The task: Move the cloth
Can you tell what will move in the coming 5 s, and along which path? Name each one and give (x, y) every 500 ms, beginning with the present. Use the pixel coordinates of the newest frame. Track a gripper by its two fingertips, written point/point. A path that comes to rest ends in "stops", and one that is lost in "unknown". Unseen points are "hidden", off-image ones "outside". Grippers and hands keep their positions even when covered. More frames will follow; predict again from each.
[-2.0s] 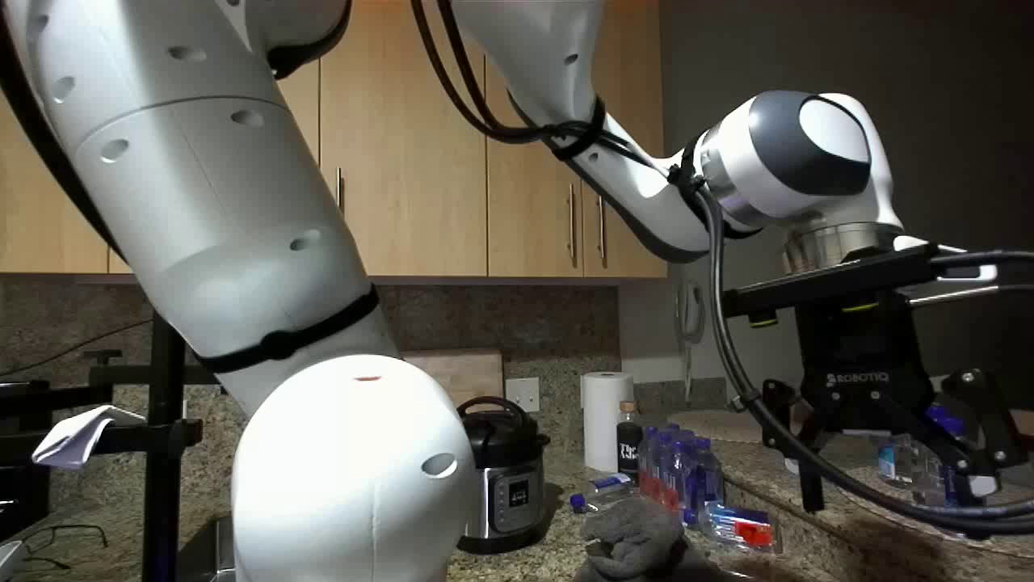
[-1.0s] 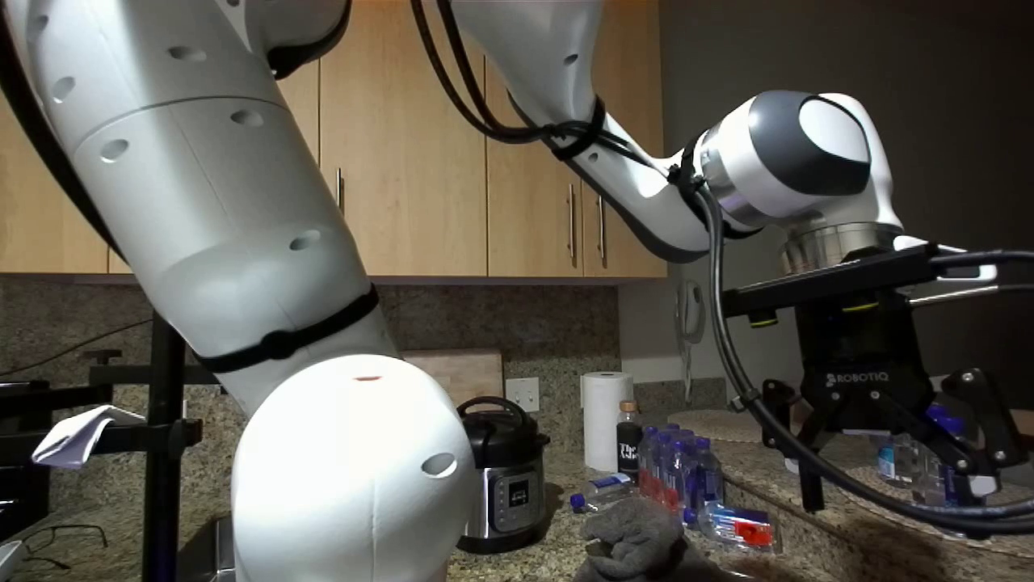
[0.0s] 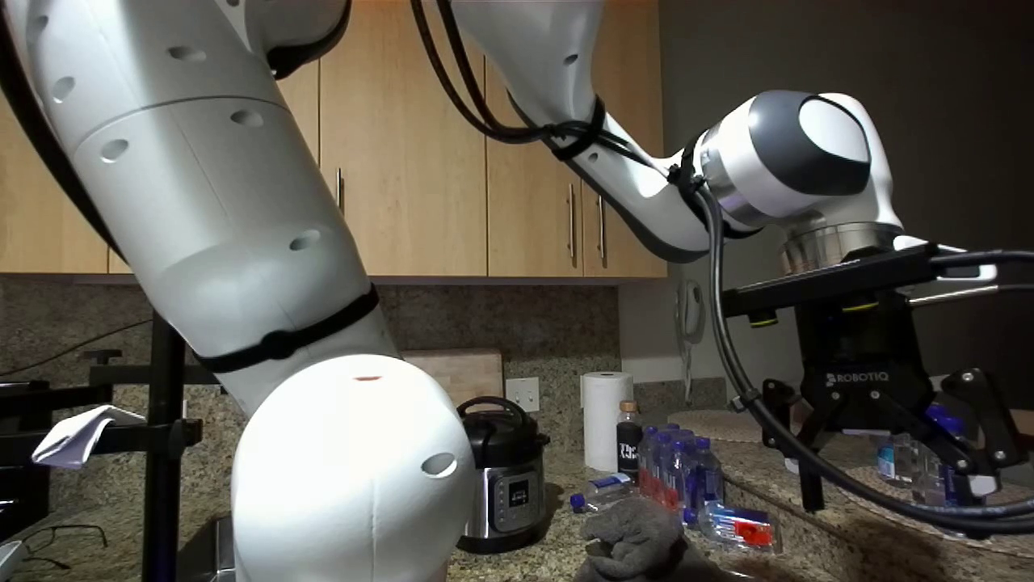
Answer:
gripper: (974, 537)/(823, 512) (973, 535)/(823, 511) (926, 523)/(800, 508) (829, 487)/(739, 475) (702, 471)/(642, 459) (665, 469)/(613, 459) (664, 465)/(615, 453) (639, 449)/(597, 440) (616, 444)/(580, 443) (643, 477)/(609, 475) (662, 510)/(627, 499)

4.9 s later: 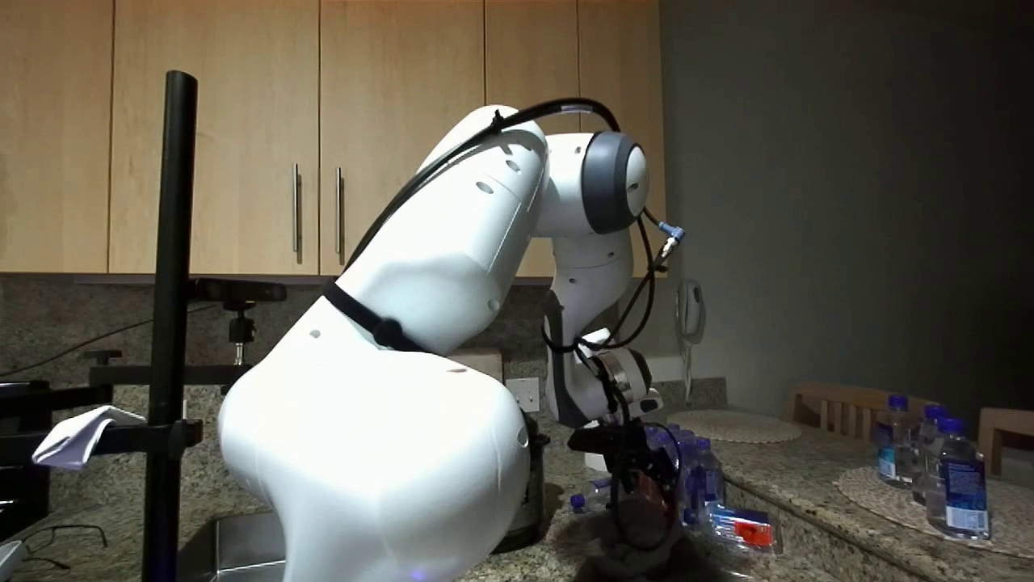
grey cloth: (641, 548) (641, 548) (641, 548) (642, 548) (645, 540) (653, 523) (675, 516) (699, 515) (697, 509) (701, 509) (752, 516)
gripper: (667, 498)/(632, 490) (655, 531)/(622, 515) (636, 525)/(620, 516) (625, 526)/(621, 523) (631, 492)/(626, 490) (647, 451)/(642, 449) (686, 438)/(681, 436) (725, 439)/(719, 437) (688, 440)/(682, 438) (695, 440)/(689, 438) (767, 448)/(759, 445)

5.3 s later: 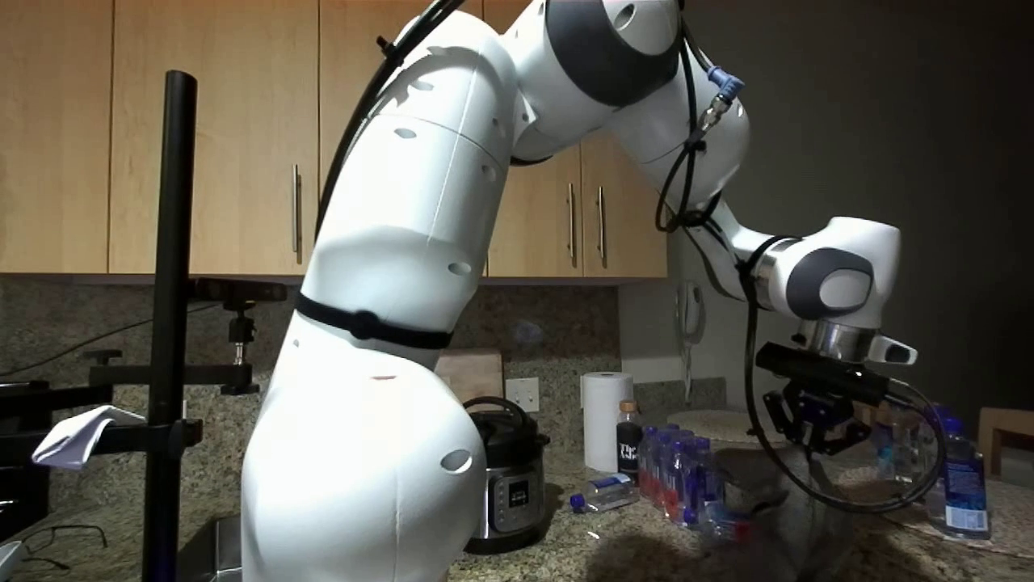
grey cloth: (795, 525) (825, 547) (840, 554) (853, 560) (853, 563) (773, 538) (730, 514) (764, 535) (791, 558) (808, 570) (822, 577)
gripper: (803, 470)/(795, 466) (841, 519)/(832, 514) (886, 547)/(874, 541) (947, 578)/(933, 572) (893, 575)/(880, 569) (765, 495)/(757, 491) (725, 448)/(718, 444) (779, 491)/(772, 486) (802, 552)/(793, 546) (827, 575)/(817, 569) outside

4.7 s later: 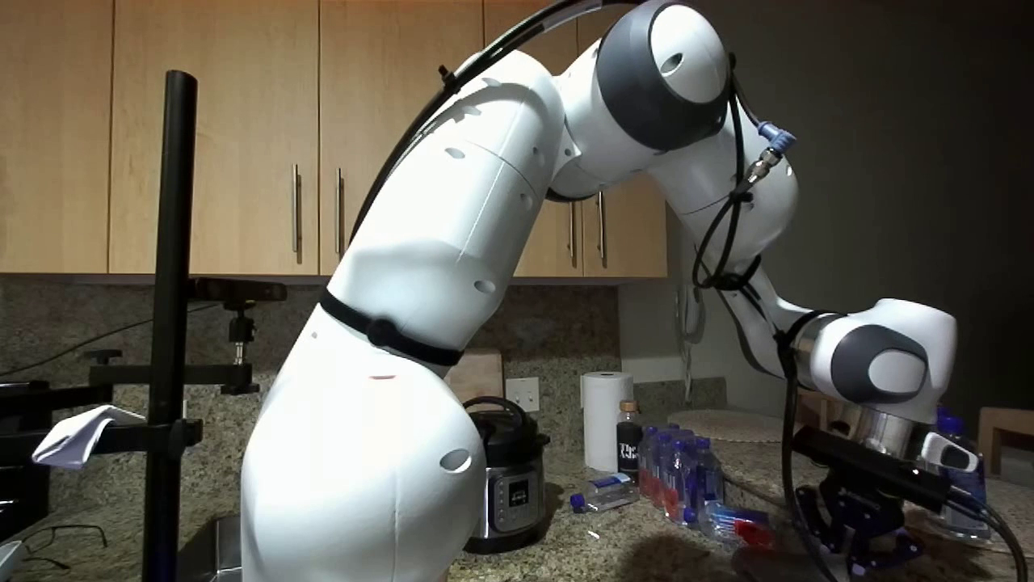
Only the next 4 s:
grey cloth: (814, 574) (828, 579) (836, 580) stops
gripper: outside/(830, 579) outside outside outside/(859, 572) (923, 554)/(839, 521) (928, 482)/(844, 458) (960, 437)/(874, 428) (937, 427)/(855, 428) (875, 425)/(805, 424)

